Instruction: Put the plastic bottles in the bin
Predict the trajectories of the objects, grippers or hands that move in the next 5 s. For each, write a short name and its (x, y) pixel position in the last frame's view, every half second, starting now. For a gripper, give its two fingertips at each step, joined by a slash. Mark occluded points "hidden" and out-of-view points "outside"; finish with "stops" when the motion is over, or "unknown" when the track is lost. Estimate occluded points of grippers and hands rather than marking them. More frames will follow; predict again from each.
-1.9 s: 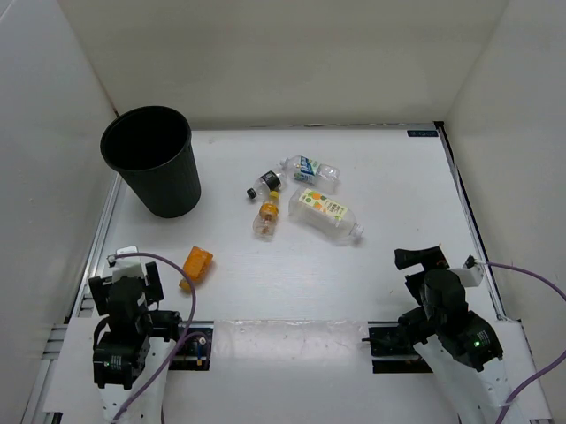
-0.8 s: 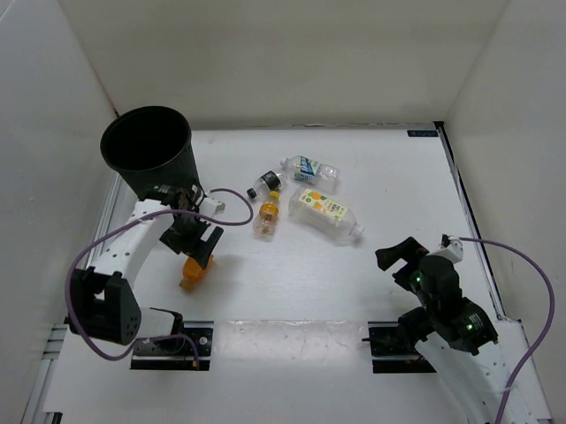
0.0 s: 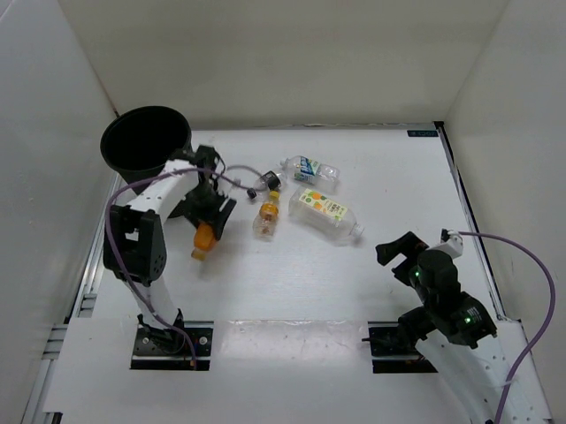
orange juice bottle: (205, 237) hidden (149, 141) hidden hidden hidden hidden hidden hidden hidden hidden
large clear bottle with fruit label: (325, 215) (325, 215) (325, 215) (325, 215) (325, 215) (320, 208) (297, 178) (274, 164) (267, 162) (260, 160) (241, 150)
robot's left gripper: (202, 231)/(220, 239) (143, 87)/(174, 100) (133, 119)/(157, 123) (126, 120)/(159, 124) (116, 115)/(151, 120) (140, 126)/(173, 137) (227, 171)/(231, 180) (257, 148)/(254, 160) (263, 147)/(259, 158) (269, 147)/(264, 157) (244, 127)/(250, 139)
robot's right gripper: (379, 246)/(402, 263) (365, 236)/(391, 251) (355, 227)/(383, 235) (322, 214)/(349, 199) (323, 224)/(344, 205) (323, 226)/(343, 213) (297, 192)/(313, 181) (273, 182)/(281, 172) (268, 181)/(275, 171) (257, 180)/(262, 171) (268, 176)/(283, 164)

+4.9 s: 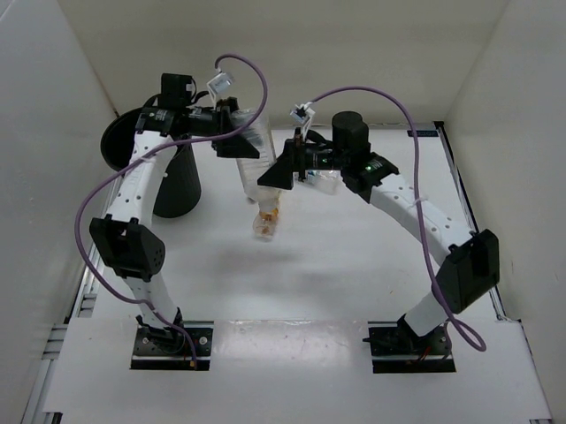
large clear bottle with fruit label: (257, 157) (185, 126) (148, 126) (147, 144) (146, 146) (150, 154) hidden hidden (156, 164) (156, 164) hidden
small bottle with yellow cap and orange label: (267, 216) (267, 216) (267, 216) (267, 216) (267, 216) (267, 216) (267, 216) (267, 216) (267, 216) (262, 186) (179, 94)
robot's left gripper: (262, 143)/(259, 153) (166, 68)/(199, 83) (128, 110)/(158, 118) (127, 122)/(159, 131) (135, 120)/(167, 129) (141, 142)/(170, 150) (160, 92)/(194, 106) (258, 188)/(276, 204) (261, 211)/(277, 223) (263, 215)/(277, 225) (163, 70)/(193, 82)
robot's right gripper: (258, 179)/(268, 167) (288, 168)/(310, 157) (294, 181)/(319, 174) (298, 194)/(325, 190) (297, 194)/(324, 189) (297, 194)/(324, 189) (302, 196)/(329, 192) (352, 201)/(382, 212) (371, 228)/(400, 243) (377, 235)/(405, 249) (373, 233)/(400, 247)

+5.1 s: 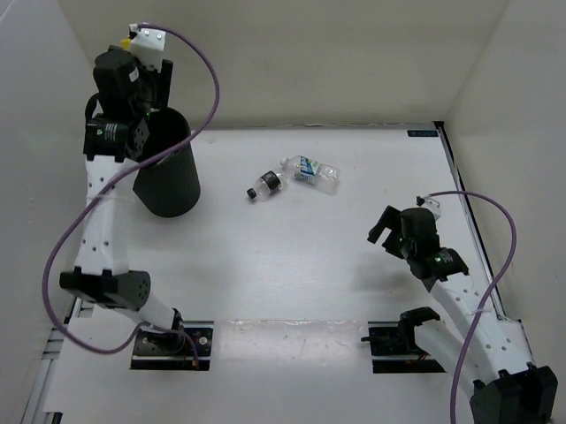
small bottle with yellow cap and orange label: (135, 64) (143, 122) hidden (148, 155) (148, 155) (148, 155) hidden (148, 155) stops
small bottle with black cap and label: (266, 185) (266, 185) (266, 185) (266, 185) (267, 194) (250, 174) (208, 107) hidden hidden hidden hidden
robot's left gripper: (131, 76)/(161, 84) (131, 132)/(163, 138) (154, 105)/(187, 117) (269, 165)/(282, 187) (269, 175)/(283, 194) (266, 190)/(276, 201) (197, 61)/(220, 75) (140, 104)/(161, 111) (124, 96)/(158, 106) (117, 101)/(153, 111) (121, 107)/(157, 116)
robot's right gripper: (372, 231)/(400, 245) (373, 227)/(401, 241) (369, 228)/(397, 240) (365, 230)/(393, 240) (363, 234)/(391, 243) (362, 232)/(391, 241) (356, 225)/(384, 233) (334, 199)/(361, 201) (316, 158)/(341, 153) (314, 175)/(336, 166) (308, 185)/(322, 179)

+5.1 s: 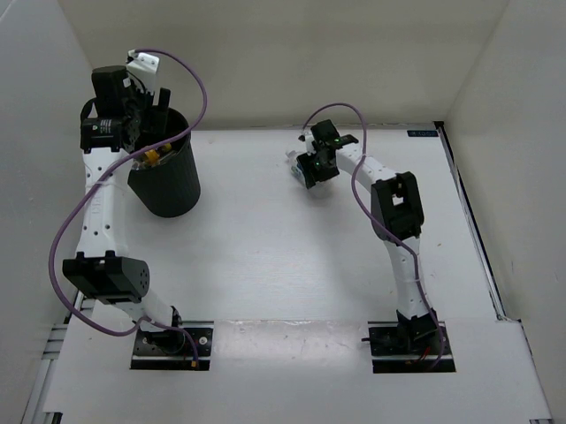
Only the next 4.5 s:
clear water bottle with blue-green label: (306, 168) (304, 139) (282, 143) (263, 148) (237, 137) (162, 99) (147, 130) (150, 136) stops
robot's left gripper: (123, 108)/(158, 118) (209, 135)/(225, 151) (259, 141)/(257, 157) (273, 139)/(269, 157) (265, 133)/(269, 148) (165, 62)/(195, 77) (129, 117)/(161, 128) (119, 104)/(155, 114) (132, 201)/(164, 214) (141, 257)/(171, 267)
robot's right gripper: (309, 187)/(323, 180) (299, 161)/(310, 155) (271, 173)/(278, 164) (262, 174)/(267, 165) (261, 175)/(274, 162) (307, 157)/(335, 152) (311, 178)/(340, 175) (312, 179)/(342, 175) (371, 198)/(402, 209) (383, 229)/(411, 244)

